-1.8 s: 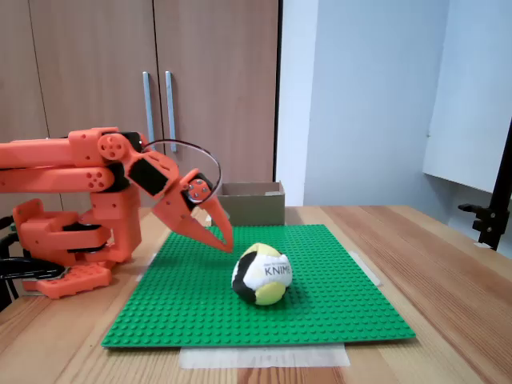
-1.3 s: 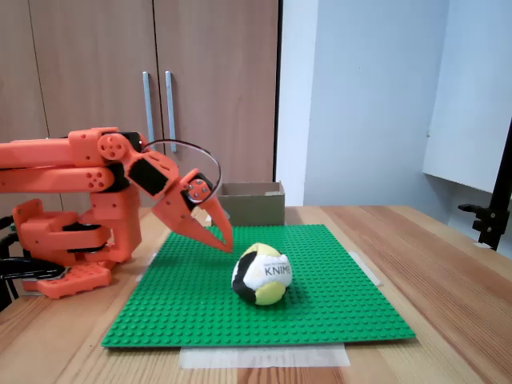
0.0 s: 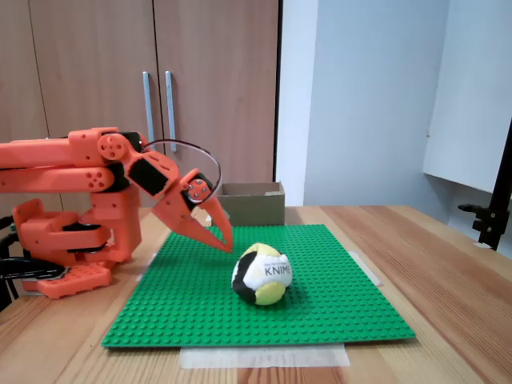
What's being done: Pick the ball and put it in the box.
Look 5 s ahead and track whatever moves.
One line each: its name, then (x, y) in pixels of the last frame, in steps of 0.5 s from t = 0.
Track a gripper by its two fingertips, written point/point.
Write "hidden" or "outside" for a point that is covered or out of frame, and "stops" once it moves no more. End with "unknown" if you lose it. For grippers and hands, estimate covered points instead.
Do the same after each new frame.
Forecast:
gripper: (223, 268)/(223, 268) (223, 268)/(223, 267) (223, 268)/(223, 267) (223, 268)/(223, 267) (223, 268)/(223, 267) (232, 252)/(232, 252) (240, 231)/(240, 231) (255, 204)/(255, 204) (260, 202)/(260, 202) (250, 224)/(250, 224) (238, 237)/(254, 238)

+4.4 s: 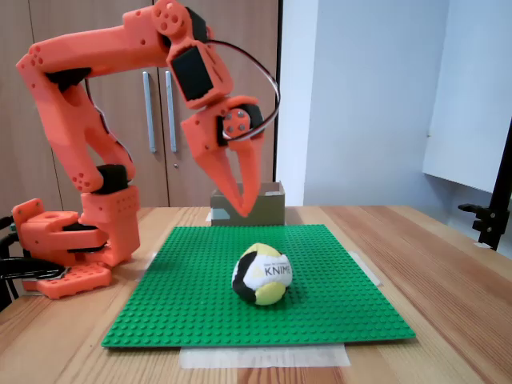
gripper: (253, 220)/(253, 220) (241, 234)/(248, 234) (234, 244)/(281, 248) (232, 263)/(288, 270) (242, 273)/(296, 276) (244, 273)/(298, 275) (251, 258)/(304, 259) (257, 239)/(309, 239) (246, 263)/(297, 266) (244, 280)/(289, 282) (251, 285)/(284, 284)

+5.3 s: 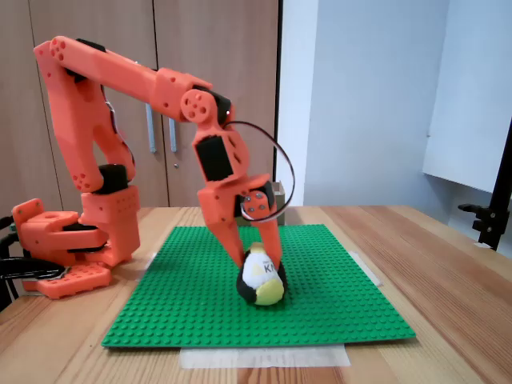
white, yellow and black soft ball: (262, 276) (257, 261) (274, 221) (278, 196) (282, 181) (281, 171) (276, 162) (268, 157) (258, 154) (249, 158) (248, 172)
gripper: (254, 283)/(273, 282) (255, 270)/(267, 268) (276, 225)/(287, 221) (278, 199)/(286, 196) (282, 187)/(288, 184) (282, 172)/(286, 170) (276, 164)/(279, 162) (268, 160)/(272, 159) (258, 155)/(261, 154) (248, 160)/(251, 157) (246, 168)/(257, 162)

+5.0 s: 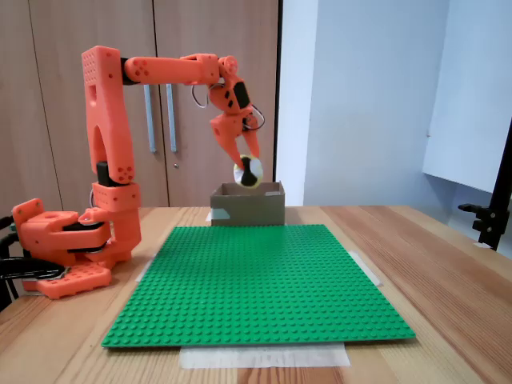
white, yellow and black soft ball: (248, 172) (250, 202) stops
gripper: (246, 168)/(257, 162) (246, 164)/(257, 155) (254, 155)/(263, 144) (273, 160)/(284, 148) (270, 202)/(283, 193) (260, 215)/(275, 206) (247, 218)/(260, 208) (238, 229)/(250, 219) (240, 229)/(251, 219) (241, 235)/(250, 226) (239, 241)/(247, 233)

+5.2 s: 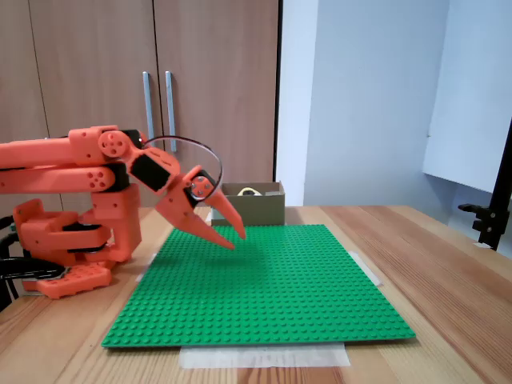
gripper: (238, 244)/(246, 236) (234, 254)/(241, 247) (227, 264)/(227, 264) stops

